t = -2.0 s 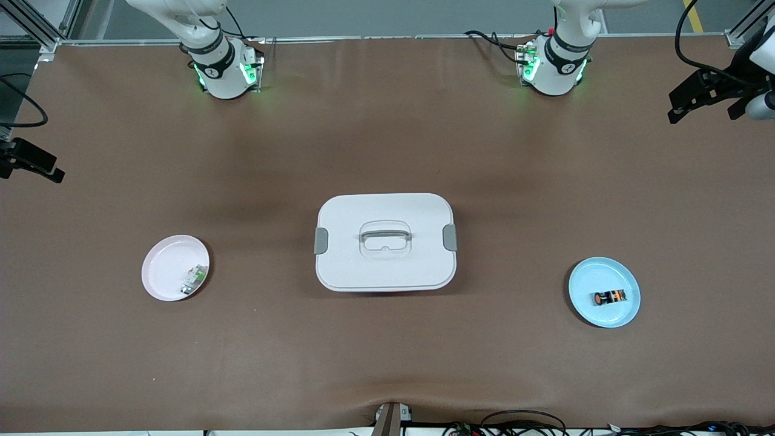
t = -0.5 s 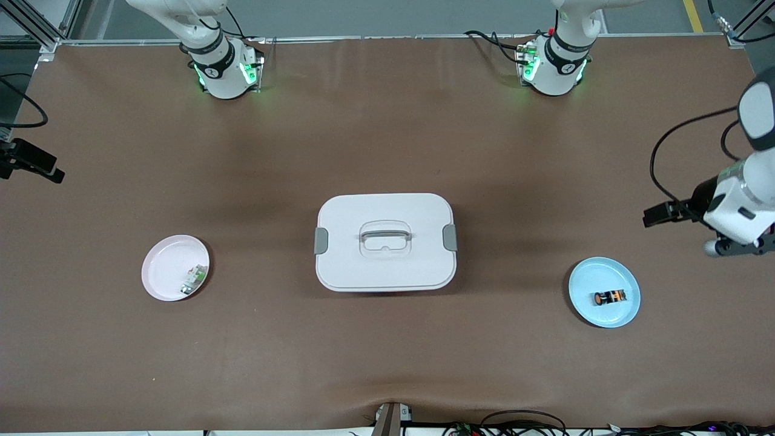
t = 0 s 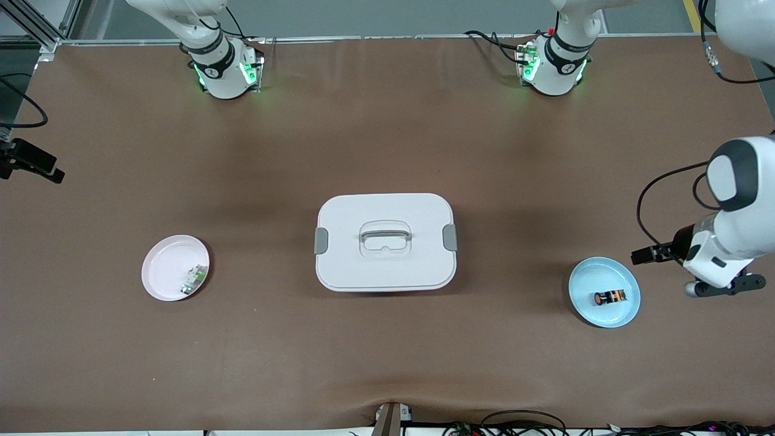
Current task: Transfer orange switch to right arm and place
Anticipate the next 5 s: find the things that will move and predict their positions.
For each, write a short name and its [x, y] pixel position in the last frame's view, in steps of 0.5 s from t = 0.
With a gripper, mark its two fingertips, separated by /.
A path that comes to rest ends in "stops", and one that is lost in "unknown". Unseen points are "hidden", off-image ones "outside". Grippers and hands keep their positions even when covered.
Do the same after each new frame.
orange and black switch: [610, 297] [610, 297] [610, 297] [610, 297] [610, 297] [611, 294] [603, 282] [558, 257] [494, 223] [430, 189] [403, 179]
robot's left gripper: [634, 262]/[672, 256] [612, 284]/[645, 279] [603, 297]/[635, 292] [598, 301]/[629, 296] [601, 302]/[624, 298] [600, 303]/[624, 300] [596, 290]/[622, 287] [550, 266]/[574, 256] [471, 231]/[493, 215] [418, 200]/[436, 177] [388, 188]/[403, 161]
robot's right gripper: [12, 172]/[60, 176] [12, 173]/[60, 177] [10, 172]/[59, 177] [10, 173]/[59, 177] [14, 176]/[62, 180] [23, 182]/[71, 185] [76, 181]/[117, 178] [157, 168]/[186, 168] [241, 162]/[268, 161] [297, 161]/[319, 162] [339, 145]/[363, 145]

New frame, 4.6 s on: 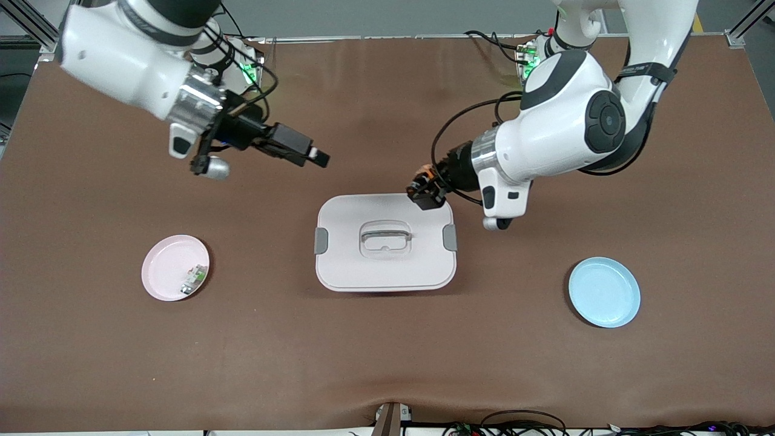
orange and black switch: [421, 184] [400, 178] [379, 172] [368, 169] [366, 174] [364, 175] [361, 176] [361, 176] [361, 176] [361, 176] [349, 181]
robot's left gripper: [411, 195]/[428, 172] [385, 189]/[399, 162] [371, 188]/[383, 159] [360, 184]/[373, 156] [359, 189]/[370, 160] [357, 188]/[368, 159] [356, 187]/[367, 158] [356, 187]/[366, 159] [356, 187]/[366, 159] [356, 188]/[366, 159] [363, 201]/[377, 163]
robot's right gripper: [307, 161]/[328, 162] [338, 146]/[362, 146] [340, 156]/[364, 159] [343, 160]/[366, 166] [353, 152]/[378, 157] [355, 154]/[380, 160] [357, 157]/[382, 164] [366, 160]/[381, 164] stops

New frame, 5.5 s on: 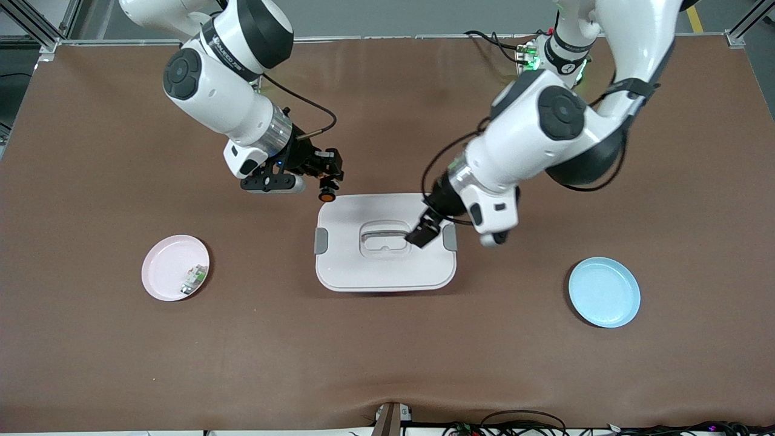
orange and black switch: [328, 189] [278, 202] [225, 221] [196, 239] [167, 257] [156, 271] [160, 270] [166, 268] stops
robot's left gripper: [410, 239]/[426, 205] [520, 289]/[538, 256] [619, 296]/[646, 271] [668, 277]/[705, 255] [688, 248]/[735, 230] [703, 217]/[753, 200] [703, 188]/[753, 169] [680, 160]/[729, 146] [674, 147]/[726, 138] [666, 142]/[719, 134] [659, 134]/[712, 127]
robot's right gripper: [325, 177]/[341, 176] [273, 191]/[289, 185] [190, 220]/[205, 209] [157, 245]/[169, 232] [145, 266]/[155, 253] [142, 279]/[149, 265] [147, 278]/[153, 264] [153, 275]/[159, 262] [156, 272]/[162, 259] [150, 280]/[162, 252] [139, 276]/[155, 246]

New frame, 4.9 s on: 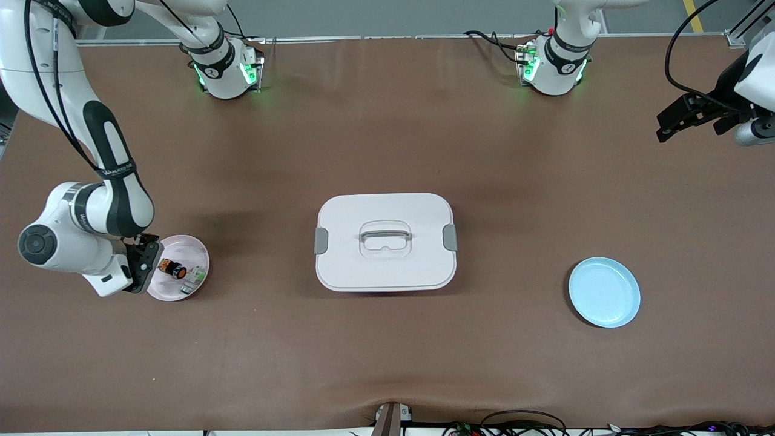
robot's left gripper: [661, 138]/[713, 131] [658, 130]/[711, 124] [658, 130]/[711, 124] [658, 130]/[711, 123] [658, 129]/[712, 123] [658, 130]/[711, 123] [657, 130]/[710, 124] [657, 130]/[710, 124] [655, 127]/[708, 121] [656, 121]/[709, 115] [648, 115]/[703, 110]
robot's right gripper: [145, 278]/[158, 248] [132, 266]/[157, 244] [110, 259]/[146, 255] [65, 251]/[108, 248] [46, 235]/[91, 233] [40, 208]/[87, 211] [43, 180]/[89, 184] [20, 176]/[69, 179] [14, 178]/[64, 181] stops

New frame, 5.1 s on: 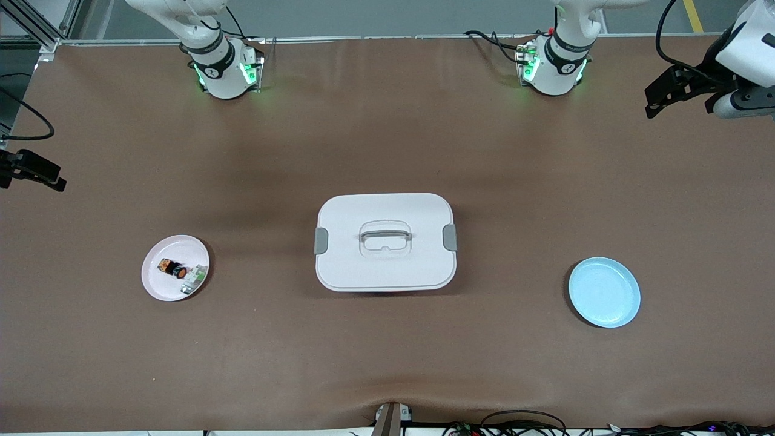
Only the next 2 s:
robot's left gripper: [650, 114]/[704, 109] [659, 114]/[714, 109] [661, 116]/[716, 111] [662, 116]/[717, 111] [670, 117]/[725, 112]

